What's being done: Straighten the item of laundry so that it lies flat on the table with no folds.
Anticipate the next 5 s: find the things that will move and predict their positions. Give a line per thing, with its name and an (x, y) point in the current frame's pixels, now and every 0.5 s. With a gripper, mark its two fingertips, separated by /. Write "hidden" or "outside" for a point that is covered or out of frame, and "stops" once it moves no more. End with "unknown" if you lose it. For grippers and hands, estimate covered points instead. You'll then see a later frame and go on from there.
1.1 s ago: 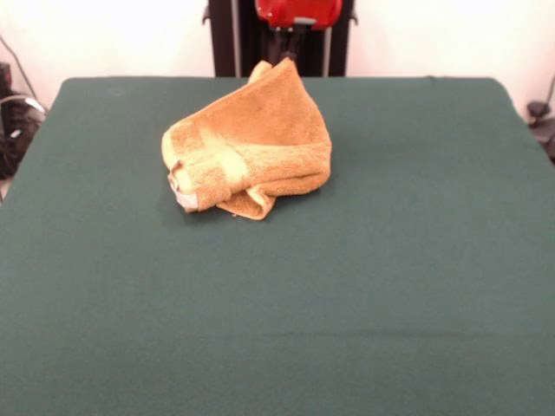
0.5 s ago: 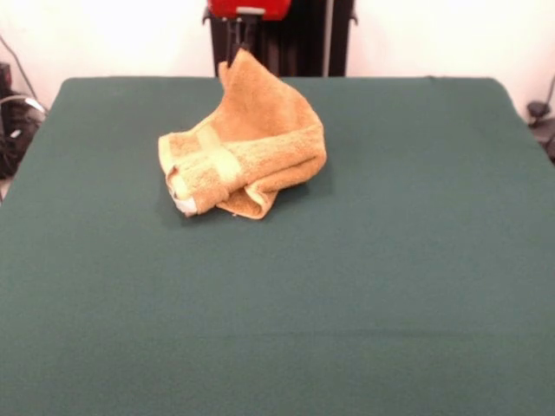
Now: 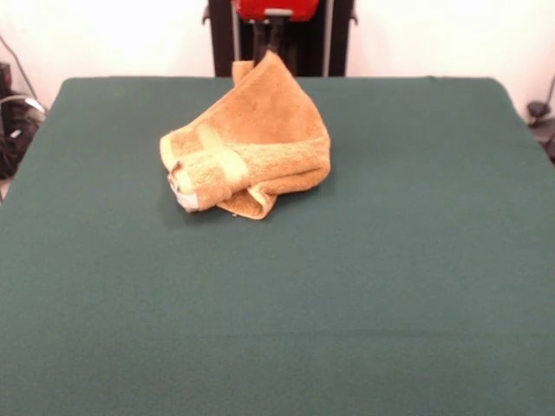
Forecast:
orange towel: (250, 143) (254, 146) (254, 148) (254, 149) (255, 147) (255, 146) (254, 147) (254, 150) (260, 162) (282, 190) (291, 209)
gripper: (270, 71)/(270, 71) (280, 83)/(280, 83) (279, 91)/(279, 91) (280, 89)/(280, 89) (282, 84)/(282, 84) (278, 80)/(278, 80) (275, 85)/(275, 85) (276, 95)/(276, 95) (283, 121)/(283, 121) (314, 154)/(314, 154) (323, 166)/(323, 166)

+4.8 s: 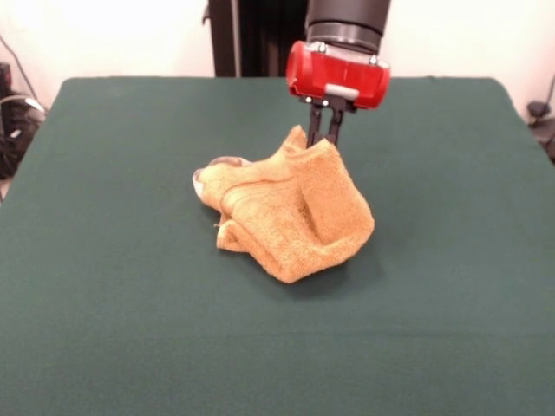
orange towel: (290, 208) (293, 209) (290, 216) (291, 222) (293, 224) (298, 224) (304, 221) (308, 221) (316, 217) (322, 214) (323, 213)
gripper: (322, 163)/(322, 163) (324, 167)/(324, 167) (320, 170)/(320, 170) (317, 176)/(317, 176) (326, 182)/(326, 182) (346, 181)/(346, 181) (367, 179)/(367, 179) (383, 177)/(383, 177) (411, 172)/(411, 172) (431, 170)/(431, 170) (444, 167)/(444, 167)

